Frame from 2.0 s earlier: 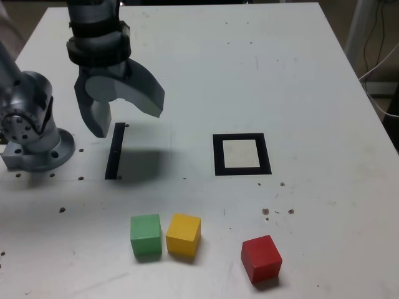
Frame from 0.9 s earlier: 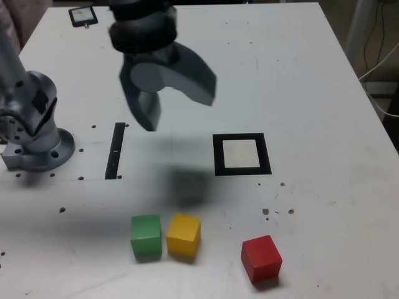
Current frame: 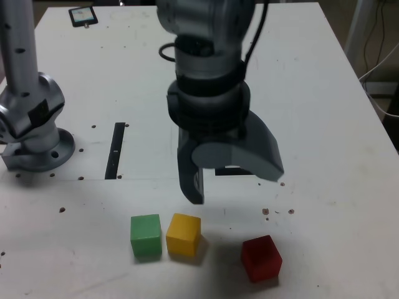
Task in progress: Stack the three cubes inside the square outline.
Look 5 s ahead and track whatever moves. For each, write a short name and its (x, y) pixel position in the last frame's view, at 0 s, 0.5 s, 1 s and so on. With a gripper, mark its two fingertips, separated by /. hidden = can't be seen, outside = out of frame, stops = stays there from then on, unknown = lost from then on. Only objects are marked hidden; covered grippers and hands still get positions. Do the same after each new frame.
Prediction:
red cube: (261, 259) (261, 259) (261, 259) (261, 259) (262, 257) (260, 236) (243, 183) (224, 144) (230, 141) (234, 140) (236, 143)
gripper: (273, 187)/(202, 188) (290, 225)/(216, 223) (284, 257)/(221, 252) (287, 268)/(238, 264) (277, 266)/(247, 264) (257, 256)/(246, 255) (247, 180)/(234, 179) (227, 142)/(216, 140) (231, 144)/(220, 143) (246, 150)/(226, 148) (278, 148)/(223, 142)

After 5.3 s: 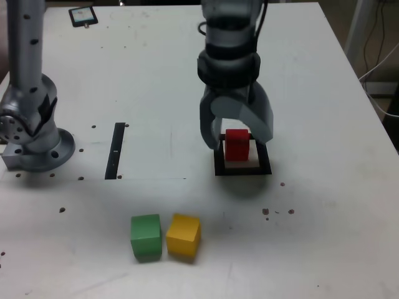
yellow cube: (183, 235) (183, 235) (183, 235) (183, 235) hidden hidden hidden hidden hidden (190, 217) (209, 154)
gripper: (278, 146)/(220, 140) (249, 145)/(187, 119) (167, 179)/(137, 124) (171, 238)/(163, 168) (188, 278)/(183, 206) (199, 263)/(193, 195) (207, 261)/(199, 203) (207, 249)/(200, 205) (207, 228)/(203, 209) (208, 213)/(206, 202) (230, 138)/(224, 131)

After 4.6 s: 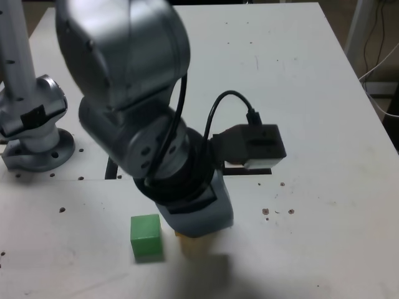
yellow cube: (190, 217) (214, 138) (212, 106) (227, 104) (240, 115) (237, 117) (236, 122) (237, 125) stops
gripper: (210, 209)/(207, 198) (232, 123)/(225, 116) (218, 81)/(210, 78) (233, 93)/(225, 92) (237, 101)/(230, 100) (235, 103)/(227, 101) (234, 109)/(226, 107) (259, 120)/(225, 110) (271, 120)/(220, 103) (238, 97)/(180, 77) (196, 129)/(133, 107)

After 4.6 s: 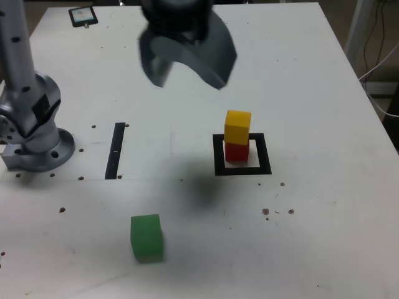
green cube: (146, 235) (146, 235) (146, 235) (146, 235) (146, 235) (146, 235) (146, 235) (152, 237) (152, 237) (151, 200) (181, 121)
gripper: (229, 93)/(169, 73) (194, 137)/(131, 116) (180, 152)/(119, 131) (184, 177)/(120, 161) (182, 228)/(116, 206) (183, 248)/(118, 226) (179, 256)/(125, 236) (161, 243)/(138, 236) (147, 234)/(142, 233) (146, 198)/(142, 197) (176, 120)/(172, 119)

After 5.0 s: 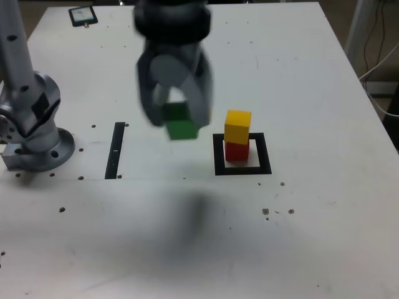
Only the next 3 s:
green cube: (181, 121) (201, 115) (220, 109) (237, 105) (238, 108) stops
gripper: (176, 120)/(172, 119) (216, 96)/(212, 95) (231, 99)/(227, 99) (234, 106)/(226, 105) (261, 113)/(225, 106) (275, 112)/(216, 100) (204, 95)/(143, 83)

